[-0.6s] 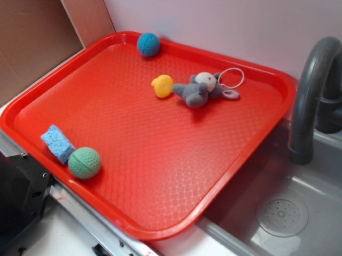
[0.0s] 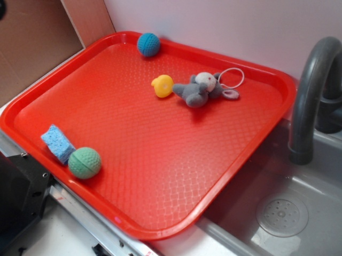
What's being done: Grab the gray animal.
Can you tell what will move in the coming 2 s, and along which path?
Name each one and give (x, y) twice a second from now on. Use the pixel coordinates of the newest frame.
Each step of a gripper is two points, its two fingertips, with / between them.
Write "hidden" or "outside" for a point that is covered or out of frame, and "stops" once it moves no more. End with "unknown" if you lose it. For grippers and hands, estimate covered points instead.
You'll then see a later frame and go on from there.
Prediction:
robot's right gripper: outside/(1, 15) (65, 15)/(92, 26) (148, 43)/(175, 57) (188, 65)/(215, 81) (203, 80)/(227, 98)

